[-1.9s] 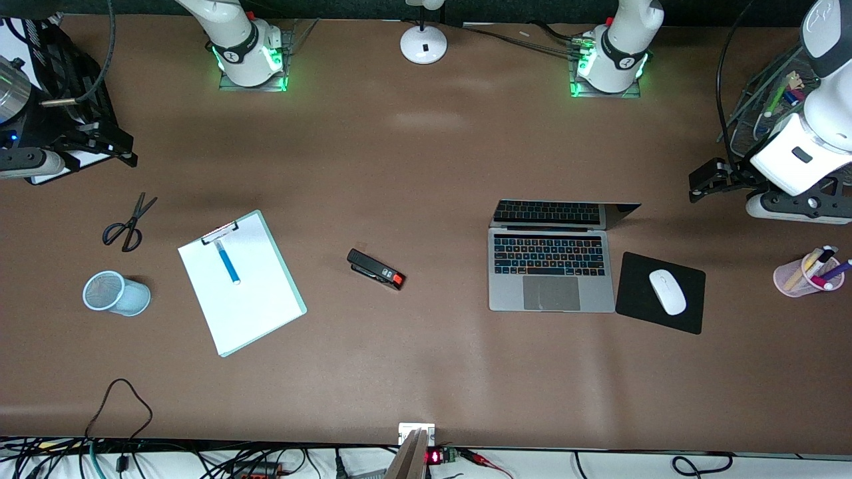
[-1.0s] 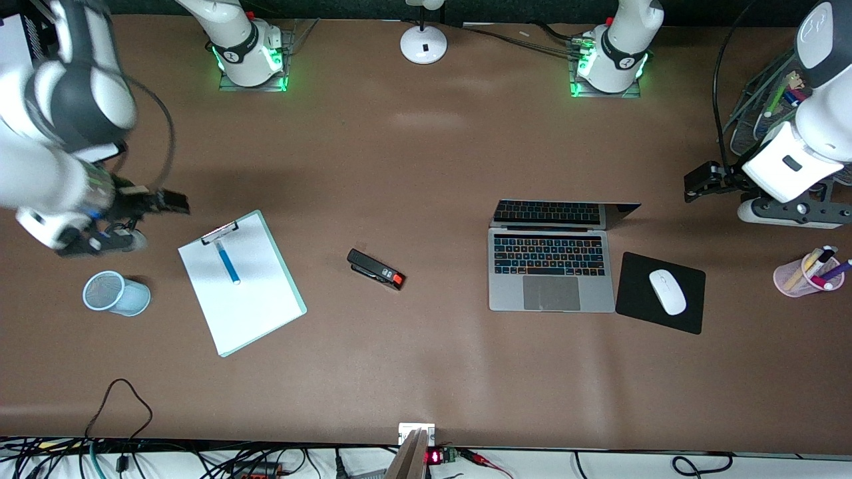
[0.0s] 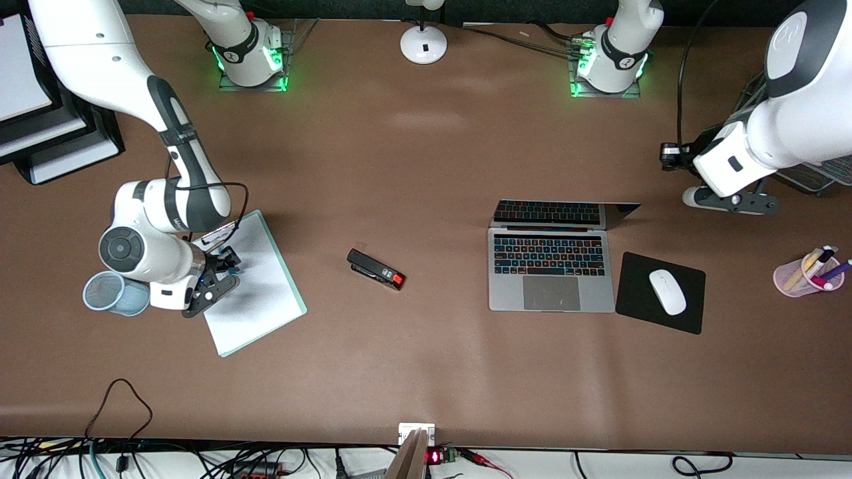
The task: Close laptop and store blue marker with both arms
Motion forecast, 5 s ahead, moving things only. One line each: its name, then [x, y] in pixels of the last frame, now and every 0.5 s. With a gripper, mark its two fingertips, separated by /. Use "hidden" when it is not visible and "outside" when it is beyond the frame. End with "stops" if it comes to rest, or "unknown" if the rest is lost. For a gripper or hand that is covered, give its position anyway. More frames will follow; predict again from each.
blue marker: [228, 261] [228, 261] [226, 260] [206, 268] [157, 288] [130, 299] [119, 301] [103, 299] stops
robot's left gripper: [662, 166]/[664, 166] [602, 172]/[603, 172] [570, 186]/[570, 186] [573, 213]/[573, 213] [574, 235]/[574, 235] [564, 265]/[564, 265] [555, 290]/[555, 290] [549, 297]/[549, 297] [547, 298]/[547, 298] [554, 290]/[555, 290] [580, 256]/[580, 256]
robot's right gripper: [215, 283]/[234, 269] [223, 285]/[237, 273] [230, 284]/[236, 279] [217, 292]/[223, 288] [161, 302]/[167, 296] [135, 308]/[140, 302] [118, 314]/[123, 307] [101, 306]/[106, 299] [103, 297]/[107, 290] [104, 295]/[108, 288] [94, 300]/[99, 293]

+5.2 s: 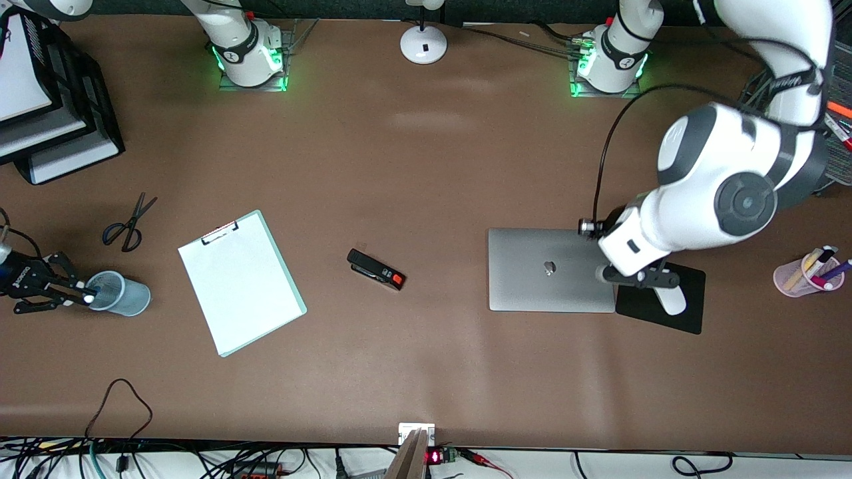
robot's left gripper: [588, 238]/[588, 238] [615, 187]/[630, 191] [616, 183]/[664, 193] [622, 185]/[673, 195] [641, 190]/[692, 198] [651, 196]/[703, 203] [690, 180]/[742, 186] [696, 182]/[748, 189] stops
robot's right gripper: [93, 303]/[97, 296] [79, 315]/[100, 284] [71, 315]/[104, 280] [89, 263]/[135, 238] [105, 184]/[157, 175] [108, 161]/[159, 156] [103, 157]/[154, 153] [63, 169]/[117, 169] [69, 178]/[122, 177] [77, 175]/[127, 173] [85, 158]/[135, 160]

